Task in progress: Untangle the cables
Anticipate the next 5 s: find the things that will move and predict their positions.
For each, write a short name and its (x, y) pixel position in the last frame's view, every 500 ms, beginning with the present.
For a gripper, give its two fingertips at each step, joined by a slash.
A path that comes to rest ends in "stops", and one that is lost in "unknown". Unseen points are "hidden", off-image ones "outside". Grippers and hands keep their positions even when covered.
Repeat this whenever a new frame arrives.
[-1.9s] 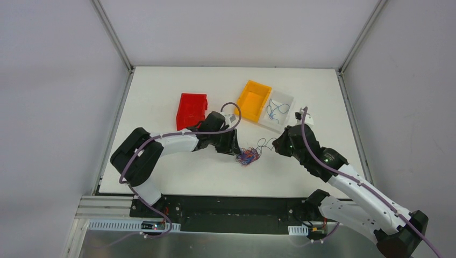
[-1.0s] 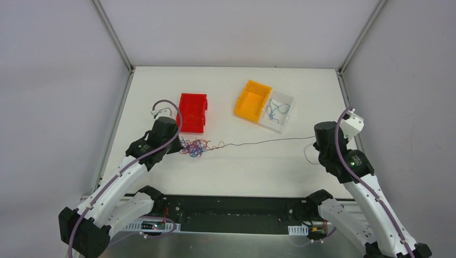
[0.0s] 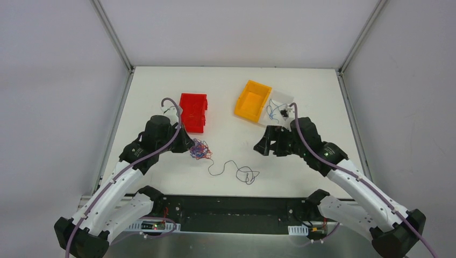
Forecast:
black cable: (234, 172) (236, 171) (236, 171) (242, 166) (226, 161) (221, 160) (222, 160) (224, 159) (248, 150) (259, 153) (266, 156)
blue cable bundle: (199, 150) (202, 146) (201, 145) (201, 144) (190, 146) (187, 144) (187, 140) (188, 137) (182, 138) (185, 145) (190, 150)
black cable: (200, 150) (202, 146) (202, 145) (202, 143) (191, 145) (187, 144) (188, 140) (189, 137) (183, 138) (186, 145) (191, 150)
orange-red cable: (202, 151) (204, 147) (203, 146) (205, 143) (193, 147) (190, 145) (190, 141) (192, 138) (186, 140) (188, 146) (192, 152)
orange-red cable: (201, 150) (203, 146) (202, 145) (204, 143) (192, 145) (188, 144) (189, 140) (189, 137) (184, 138) (187, 145) (191, 150)
robot's left gripper: (195, 142)/(195, 142) (195, 138)/(195, 138) (196, 138)/(196, 138) (189, 135)/(189, 135) (176, 137)/(176, 137) (179, 135)/(179, 135) (182, 130)/(182, 130) (182, 128)/(182, 128) (174, 129)/(174, 129) (176, 134)/(176, 134) (185, 140)/(185, 140)
robot's right gripper: (254, 148)/(269, 147) (217, 161)/(231, 155) (211, 156)/(215, 155) (239, 149)/(239, 149) (288, 142)/(293, 144) (230, 153)/(248, 150) (198, 158)/(213, 151) (208, 150)/(208, 150) (261, 140)/(261, 140) (290, 144)/(290, 144) (274, 146)/(294, 153)

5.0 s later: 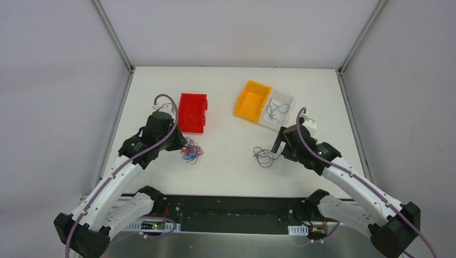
black cable: (266, 157) (265, 157) (262, 149) (256, 128) (249, 108) (248, 98) (253, 102) (257, 104) stops
blue cable bundle: (190, 150) (197, 151) (196, 152) (196, 152) (196, 152) (196, 152) (196, 152) (200, 154) (212, 159) (226, 165) (229, 166)
black cable: (191, 150) (198, 151) (197, 152) (196, 152) (196, 152) (196, 152) (197, 152) (200, 154) (212, 159) (227, 165) (230, 166)
orange-red cable: (192, 152) (199, 152) (199, 153) (198, 153) (197, 153) (197, 153) (198, 153) (201, 154) (214, 159) (229, 166) (232, 166)
orange-red cable: (192, 150) (199, 151) (198, 152) (197, 152) (196, 152) (197, 152) (198, 152) (201, 154) (214, 159) (229, 165) (233, 165)
robot's left gripper: (186, 140)/(186, 140) (192, 142)/(192, 142) (193, 142)/(193, 142) (193, 142)/(193, 142) (191, 142)/(191, 142) (192, 142)/(192, 142) (194, 141)/(194, 141) (196, 143)/(196, 143) (207, 147)/(207, 147) (225, 149)/(229, 150) (207, 148)/(225, 150)
robot's right gripper: (275, 147)/(295, 154) (262, 150)/(281, 158) (259, 150)/(278, 159) (263, 154)/(267, 155) (247, 117)/(247, 117) (249, 93)/(249, 93) (257, 100)/(257, 100) (252, 95)/(263, 99) (257, 98)/(276, 105) (267, 133)/(285, 139) (255, 151)/(272, 154)

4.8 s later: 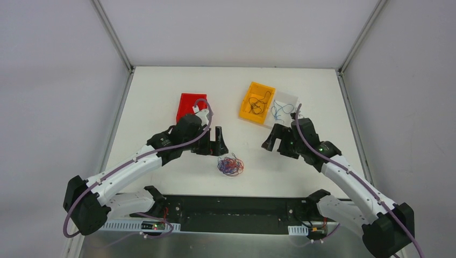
blue cable bundle: (229, 165) (229, 167) (229, 168) (231, 167) (237, 165) (241, 165) (240, 168) (228, 162) (210, 154) (198, 159) (198, 159)
black cable: (230, 165) (230, 166) (231, 166) (233, 165) (239, 163) (242, 164) (242, 166) (256, 161) (275, 153) (268, 160) (258, 160)
orange-red cable: (232, 166) (233, 166) (233, 165) (236, 164) (241, 162) (243, 162) (243, 164) (240, 162) (240, 160) (257, 170) (257, 169)
orange-red cable: (232, 165) (233, 165) (234, 164) (238, 162) (243, 160) (246, 160) (246, 161) (259, 157) (276, 152) (273, 152) (261, 151)
robot's left gripper: (211, 148)/(228, 150) (205, 154)/(222, 156) (216, 160)/(227, 161) (222, 165)/(222, 165) (210, 156)/(222, 157) (229, 160)/(241, 163) (238, 154)/(246, 158) (239, 157)/(239, 157) (201, 149)/(201, 149) (194, 150)/(201, 149) (217, 150)/(230, 155)
robot's right gripper: (263, 145)/(280, 150) (244, 159)/(260, 160) (239, 165)/(243, 165) (244, 159)/(244, 159) (253, 154)/(253, 154) (252, 155)/(252, 155) (252, 156)/(252, 156) (259, 151)/(259, 151) (292, 148)/(292, 148) (278, 149)/(278, 149) (264, 143)/(277, 148)

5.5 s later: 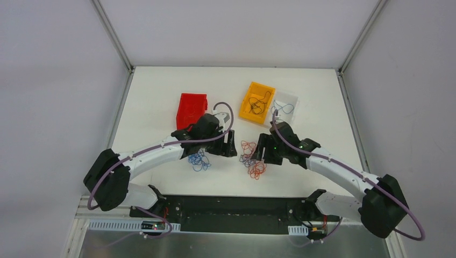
black cable: (248, 160) (246, 156) (244, 151) (242, 142) (241, 129) (239, 124) (231, 139) (226, 152) (227, 152) (230, 147) (237, 138)
orange-red cable: (256, 169) (256, 169) (256, 170) (250, 163) (240, 152) (230, 160) (229, 159) (224, 165) (224, 169) (226, 164) (227, 154)
orange-red cable: (249, 150) (247, 150) (245, 151) (245, 147) (245, 141) (240, 133) (232, 136) (227, 140) (228, 140) (231, 137) (236, 133)
robot's left gripper: (223, 150)/(236, 153) (206, 142)/(220, 143) (202, 146)/(217, 146) (201, 143)/(216, 145) (215, 135)/(229, 141) (231, 140)/(234, 142) (224, 141)/(224, 141) (225, 147)/(225, 147) (226, 148)/(226, 148) stops
robot's right gripper: (252, 158)/(264, 161) (244, 156)/(254, 158) (245, 153)/(245, 153) (247, 124)/(247, 124) (244, 119)/(244, 119) (240, 117)/(240, 117) (268, 102)/(268, 102) (248, 133)/(262, 141) (225, 154)/(238, 151) (223, 158)/(230, 155) (232, 147)/(232, 147)

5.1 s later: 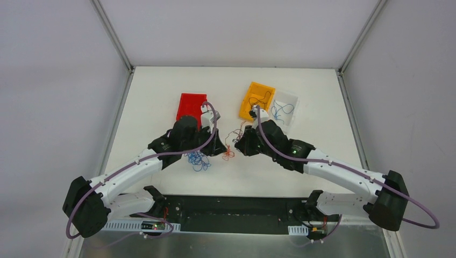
black cable: (239, 136) (247, 131) (246, 128) (241, 128) (238, 120) (242, 117) (265, 126) (268, 138) (267, 144) (266, 144) (259, 145)
orange-red cable: (228, 152) (249, 138) (239, 138) (239, 145) (236, 141) (235, 140) (203, 130) (191, 126) (185, 119) (192, 119) (192, 119)
orange-red cable: (237, 132) (249, 142) (249, 143) (244, 142) (241, 135) (242, 132) (252, 130) (261, 146) (264, 155) (262, 158) (261, 156)
robot's left gripper: (225, 148)/(227, 149) (221, 147)/(231, 153) (228, 137)/(238, 147) (227, 133)/(237, 145) (227, 133)/(238, 145) (237, 133)/(242, 138) (205, 131)/(205, 131) (182, 132)/(182, 132) (181, 119)/(182, 119) (190, 114)/(198, 111) (185, 111)/(203, 107)
robot's right gripper: (236, 144)/(236, 144) (246, 131)/(246, 131) (242, 132)/(243, 132) (236, 131)/(236, 131) (233, 125)/(233, 125) (235, 122)/(235, 122) (262, 129)/(262, 129) (275, 144)/(275, 144) (264, 148)/(264, 148) (262, 148)/(262, 148) (255, 150)/(255, 150)

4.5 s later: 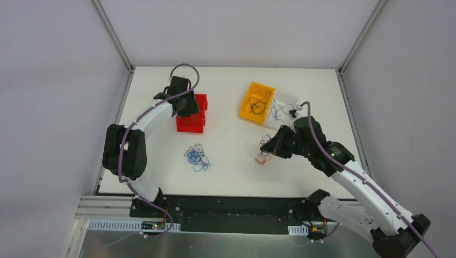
black cable: (266, 144) (259, 145) (246, 133) (242, 129) (241, 121) (239, 115) (240, 111) (248, 105) (255, 99) (262, 94) (256, 97)
orange-red cable: (262, 158) (261, 156) (240, 144) (241, 145) (242, 139) (237, 133) (235, 129) (236, 128) (237, 127) (224, 133) (202, 124)
robot's left gripper: (190, 114)/(199, 111) (185, 111)/(203, 107) (197, 136)/(212, 139) (210, 136)/(221, 144) (217, 137)/(228, 147) (226, 139)/(237, 151) (217, 125)/(232, 137) (231, 119)/(244, 133) (247, 115)/(247, 115) (229, 138)/(229, 138) (203, 108)/(203, 108)
robot's right gripper: (262, 148)/(262, 148) (255, 150)/(255, 150) (243, 135)/(243, 135) (238, 131)/(238, 131) (237, 124)/(237, 124) (235, 116)/(235, 116) (232, 112)/(232, 113) (229, 111)/(229, 111) (234, 107)/(234, 107) (268, 87)/(268, 87) (249, 99)/(250, 100)

